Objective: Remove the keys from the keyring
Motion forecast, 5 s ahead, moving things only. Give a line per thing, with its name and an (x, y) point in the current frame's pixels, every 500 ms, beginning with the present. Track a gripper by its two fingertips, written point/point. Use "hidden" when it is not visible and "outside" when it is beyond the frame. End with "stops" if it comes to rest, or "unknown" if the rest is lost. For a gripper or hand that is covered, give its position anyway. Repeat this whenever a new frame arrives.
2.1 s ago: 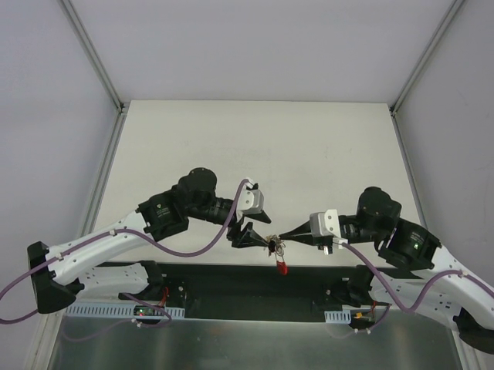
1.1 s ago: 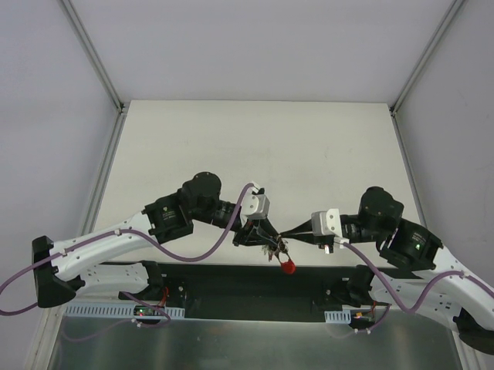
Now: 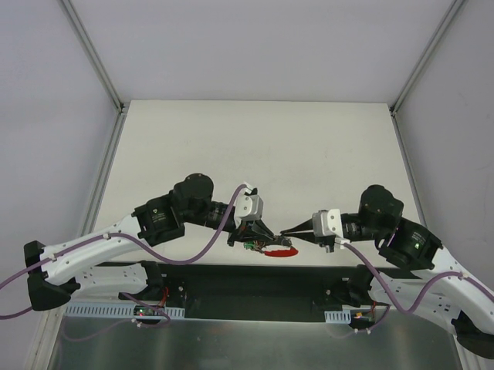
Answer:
robot's right gripper: (280, 233)/(280, 233) (282, 237)/(282, 237) (283, 235)/(283, 235) (276, 225)/(276, 225) (276, 231)/(276, 227) (272, 234)/(272, 230) (267, 234)/(267, 234) (273, 230)/(273, 230) (272, 233)/(272, 233) stops

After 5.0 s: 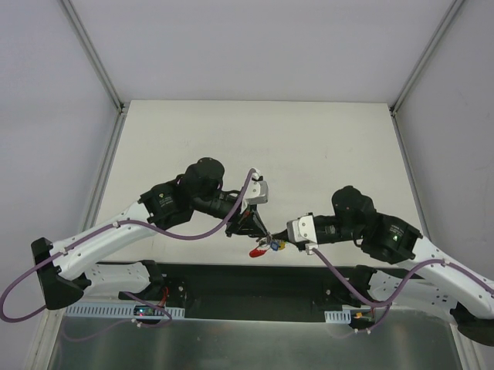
keyring with keys and red tag: (266, 245) (258, 246) (259, 240) (265, 240) (263, 231) (263, 232) (264, 228) (263, 226) (264, 223) stops
robot's left gripper: (268, 233)/(268, 233) (267, 233)/(267, 233) (267, 226)/(267, 226) (269, 223)/(269, 223) (269, 216)/(269, 216) (272, 212)/(272, 212) (272, 208)/(272, 208) (271, 205)/(271, 205) stops
robot's right gripper: (273, 236)/(273, 236) (268, 241)/(267, 238) (267, 235)/(268, 231) (272, 220)/(273, 216) (276, 223)/(277, 219) (268, 222)/(269, 219) (268, 216)/(269, 213) (267, 212)/(268, 210) (271, 205)/(271, 205) (273, 205)/(273, 205) (279, 202)/(279, 202)

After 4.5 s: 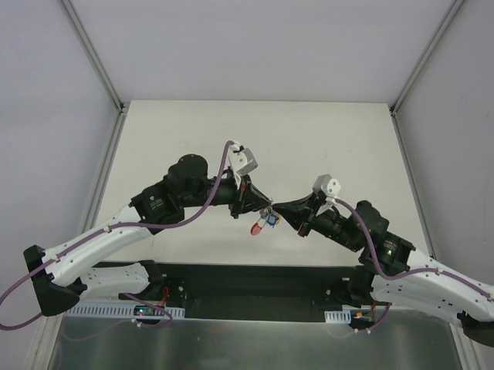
keyring with keys and red tag: (265, 220) (265, 220) (265, 221) (264, 223) (263, 216) (263, 210) (264, 208) (264, 209) (265, 210) (266, 216) (266, 225)
robot's right gripper: (274, 205)/(274, 205) (279, 202)/(279, 202) (272, 212)/(274, 208) (269, 212)/(271, 208) (270, 200)/(270, 200) (269, 198)/(271, 195) (268, 193)/(269, 192) (269, 193)/(272, 190) (267, 192)/(267, 192) (270, 200)/(270, 200) (271, 210)/(271, 210)

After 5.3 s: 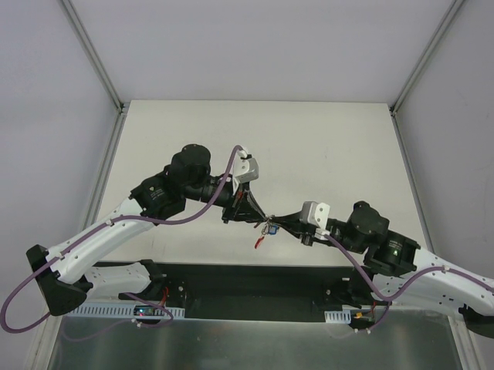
keyring with keys and red tag: (266, 230) (266, 237) (266, 241) (265, 241) (262, 238) (261, 237) (263, 240) (274, 256) (277, 251) (272, 251) (276, 253)
robot's left gripper: (266, 217)/(266, 217) (265, 225)/(265, 225) (263, 227)/(263, 227) (262, 225)/(262, 225) (261, 223)/(261, 223) (259, 221)/(259, 221) (257, 207)/(257, 219) (253, 218)/(253, 233) (256, 222)/(256, 237) (270, 224)/(269, 238) (273, 226)/(273, 243)
robot's right gripper: (270, 219)/(270, 219) (267, 230)/(267, 230) (268, 231)/(268, 231) (265, 229)/(265, 229) (262, 228)/(262, 228) (263, 225)/(263, 225) (266, 230)/(266, 230) (279, 245)/(279, 245) (274, 231)/(274, 231) (278, 234)/(278, 234) (280, 234)/(280, 234)

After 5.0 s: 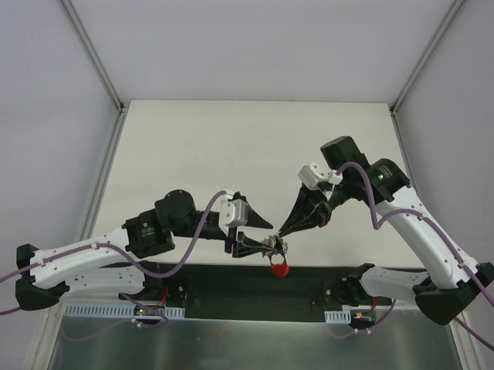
keyring with keys and red tag: (276, 254) (281, 249) (282, 248) (280, 247) (280, 247) (282, 248) (281, 247) (281, 247) (282, 245) (280, 239) (278, 234)
robot's left gripper: (273, 226)/(273, 244) (270, 217)/(276, 241) (271, 215)/(279, 241) (276, 218)/(284, 245) (274, 217)/(279, 230) (275, 221)/(278, 232) (272, 221)/(277, 238) (276, 222)/(281, 239) (275, 219)/(279, 231) (275, 220)/(278, 229) (273, 223)/(273, 223)

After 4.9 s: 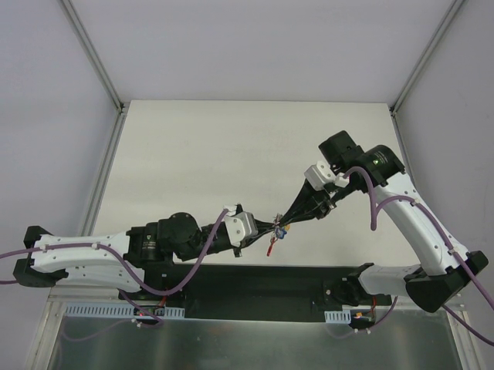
keyring with keys and red tag: (277, 234) (281, 237) (273, 246) (269, 248) stops
robot's left gripper: (274, 224)/(274, 224) (272, 226)/(272, 226) (269, 227)/(269, 227) (268, 229)/(268, 229) (265, 233)/(265, 233) (264, 231)/(264, 231) (264, 231)/(264, 231) (264, 232)/(264, 232) (264, 231)/(264, 231) (264, 228)/(264, 228) (264, 225)/(264, 225)
robot's right gripper: (279, 225)/(279, 225) (278, 228)/(278, 228) (276, 233)/(276, 233) (273, 236)/(273, 236) (272, 236)/(272, 236) (271, 237)/(271, 237) (270, 237)/(270, 237) (269, 237)/(269, 237) (268, 236)/(268, 236) (268, 235)/(268, 235) (268, 231)/(268, 231)

